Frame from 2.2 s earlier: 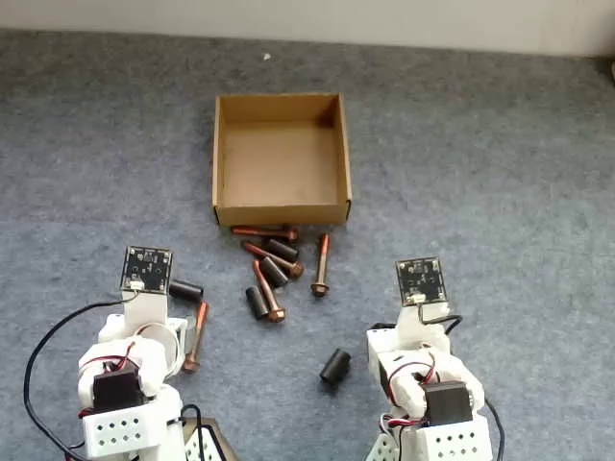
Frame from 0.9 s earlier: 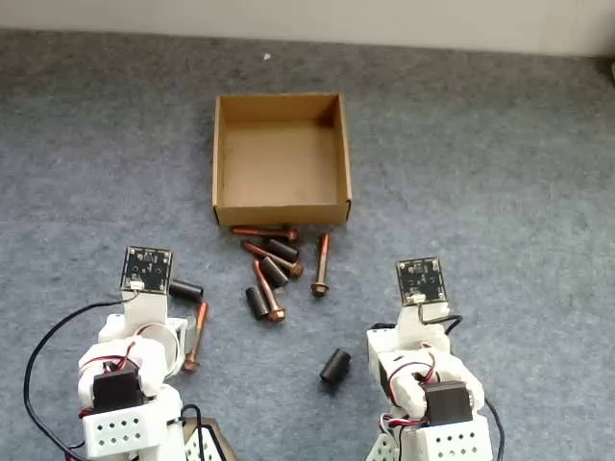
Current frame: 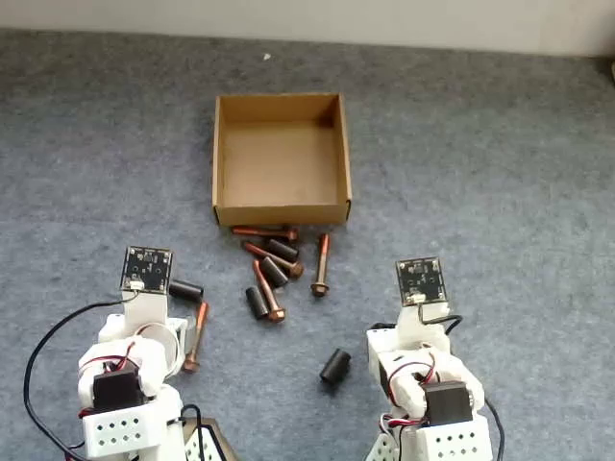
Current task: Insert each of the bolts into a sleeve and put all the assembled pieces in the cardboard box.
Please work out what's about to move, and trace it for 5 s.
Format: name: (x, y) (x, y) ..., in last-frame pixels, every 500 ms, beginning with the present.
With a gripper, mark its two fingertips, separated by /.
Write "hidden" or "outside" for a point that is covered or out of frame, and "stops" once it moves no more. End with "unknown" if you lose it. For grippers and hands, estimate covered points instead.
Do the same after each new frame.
copper bolt: (196, 337) (231, 340) (236, 340) stops
left gripper: (160, 325)/(173, 327) (190, 325)/(208, 330) (175, 322)/(193, 326) (153, 313)/(173, 315) (132, 307)/(154, 306) (125, 305)/(148, 303) stops
right gripper: (403, 331)/(415, 330) (403, 331)/(415, 330) (415, 328)/(432, 328) (374, 305)/(394, 297) (315, 284)/(337, 269) (265, 279)/(287, 261) (262, 279)/(284, 262) (267, 283)/(288, 267) (273, 288)/(292, 274) (278, 290)/(296, 277) (286, 281)/(303, 270)

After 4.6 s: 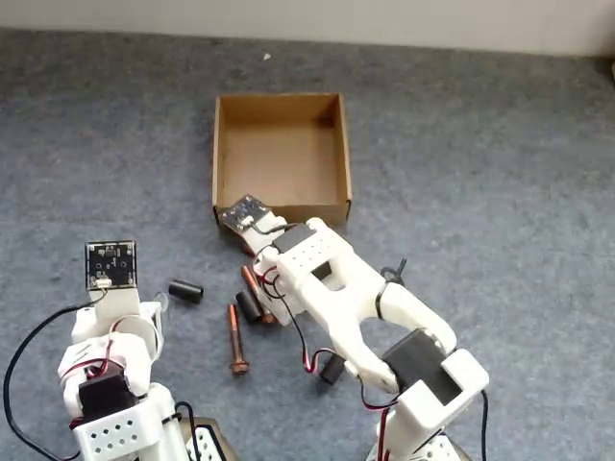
copper bolt: (272, 262) (272, 262) (272, 262) (272, 262) (272, 262) (272, 262) (276, 264) (283, 271) (287, 277) (287, 279) hidden
black sleeve: hidden hidden (361, 258) (419, 251) (434, 245) (443, 242) stops
black sleeve: hidden hidden (282, 251) (282, 251) (282, 251) (282, 251) (285, 253) (291, 260) (291, 265) hidden hidden
left gripper: (125, 305)/(148, 303) (125, 305)/(148, 303) (121, 296)/(146, 292) (125, 244)/(163, 273) (195, 242)/(214, 275) (250, 240)/(255, 275) (271, 242)/(274, 274) (272, 248)/(275, 275) (273, 254)/(278, 281) (285, 256)/(289, 282) (288, 252)/(292, 276)
right gripper: (279, 290)/(296, 278) (287, 279)/(305, 268) (353, 265)/(374, 260) (407, 254)/(430, 257) (422, 248)/(444, 254) (430, 244)/(453, 252) stops

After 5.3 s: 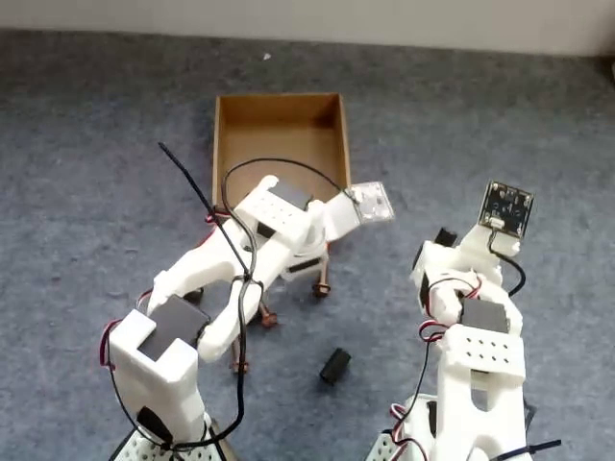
copper bolt: hidden hidden hidden hidden hidden (231, 212) (248, 224) (254, 235) (252, 245) (263, 257) (296, 262)
copper bolt: (258, 298) (256, 300) (250, 308) stops
black sleeve: (443, 242) (443, 242) (436, 245) (400, 257) (346, 262) (300, 267) (279, 271) (271, 273) (271, 273) (274, 274) (296, 264)
black sleeve: (246, 307) (241, 309) (234, 314) (234, 314) (234, 314) (234, 314) hidden hidden hidden hidden (234, 314)
left gripper: (290, 252)/(294, 276) (290, 269)/(293, 281) (287, 264)/(291, 274) (264, 232)/(275, 240) (237, 210)/(252, 212) (217, 196)/(236, 193) (229, 212)/(251, 208) (233, 224)/(255, 220) (231, 234)/(253, 230) (245, 243)/(266, 240) (209, 250)/(267, 243)
right gripper: (430, 244)/(453, 252) (430, 244)/(453, 252) (424, 247)/(446, 254) (387, 259)/(410, 262) (334, 268)/(356, 263) (287, 276)/(309, 264) (268, 282)/(288, 263) (260, 284)/(280, 263) (260, 284)/(280, 263) (264, 287)/(282, 264) (283, 270)/(306, 253)

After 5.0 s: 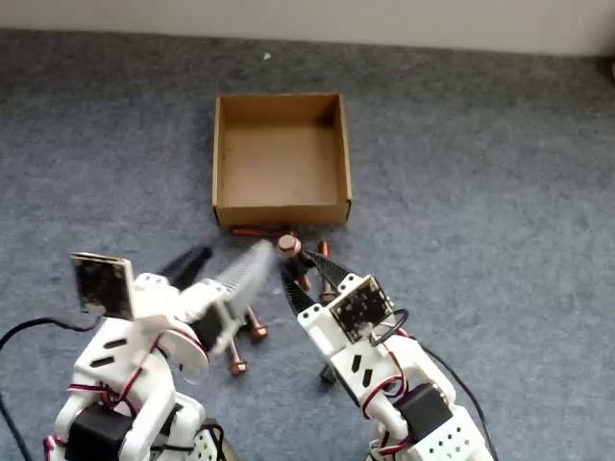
copper bolt: (296, 262) (332, 269) (318, 201) (305, 161) (328, 173) hidden hidden (329, 173) stops
black sleeve: (296, 264) (330, 269) (316, 201) (296, 154) hidden hidden hidden (328, 162) stops
left gripper: (209, 250)/(267, 243) (120, 269)/(145, 264) (117, 271)/(135, 267) (117, 271)/(135, 267) (117, 271)/(135, 267) (117, 271)/(135, 267) (117, 271)/(135, 267) (117, 271)/(135, 267) (129, 264)/(151, 270) (161, 251)/(190, 273) (195, 262)/(212, 293)
right gripper: (283, 270)/(306, 253) (319, 274)/(341, 266) (305, 211)/(328, 203) (295, 164)/(316, 157) (312, 183)/(334, 175) (296, 257)/(311, 235) (294, 262)/(307, 242) (291, 266)/(303, 248) (322, 248)/(340, 238) (387, 257)/(407, 256) (413, 257)/(434, 259)

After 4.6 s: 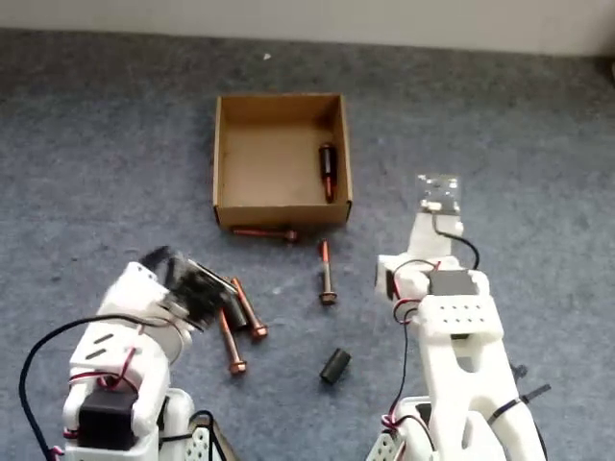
copper bolt: (249, 308) (249, 308) (249, 308) hidden hidden hidden hidden hidden (246, 235) (235, 237) (222, 233)
black sleeve: hidden hidden hidden hidden hidden hidden hidden hidden (396, 247) (361, 255) (307, 286)
left gripper: (167, 249)/(198, 274) (201, 265)/(216, 298) (231, 280)/(232, 316) (244, 287)/(246, 314) (253, 285)/(255, 306) (259, 278)/(261, 295) (269, 277)/(271, 288) (261, 245)/(268, 255) (241, 222)/(257, 227) (221, 222)/(242, 220) (201, 221)/(221, 213)
right gripper: (400, 259)/(421, 259) (416, 256)/(437, 259) (430, 254)/(451, 258) (434, 254)/(455, 259) (435, 254)/(456, 259) (435, 254)/(456, 259) (435, 254)/(456, 259) (429, 253)/(450, 257) (391, 248)/(414, 253) (348, 255)/(373, 257) (296, 293)/(318, 282)

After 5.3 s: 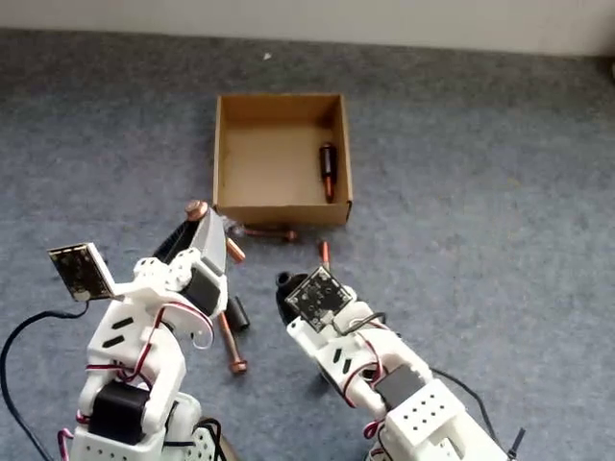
copper bolt: (215, 231) (240, 242) (245, 242) (240, 238) (236, 245) (240, 248) (244, 248) (250, 253) (259, 261) (268, 269) (297, 276)
black sleeve: (288, 286) (278, 287) (274, 276) (269, 283) (271, 280) (271, 282) (270, 283) (272, 285) (275, 287) (278, 289) (299, 279)
left gripper: (193, 218)/(212, 208) (218, 229)/(237, 219) (225, 231)/(244, 222) (218, 225)/(238, 215) (216, 230)/(235, 221) (220, 230)/(240, 222) (224, 230)/(245, 222) (230, 235)/(251, 228) (239, 244)/(260, 239) (248, 254)/(269, 250) (262, 263)/(294, 270)
right gripper: (279, 294)/(300, 279) (268, 295)/(288, 278) (262, 284)/(282, 264) (256, 291)/(276, 270) (258, 288)/(279, 267) (258, 289)/(278, 269) (256, 291)/(277, 271) (258, 293)/(278, 272) (263, 295)/(281, 274) (268, 298)/(283, 276) (290, 289)/(310, 266)

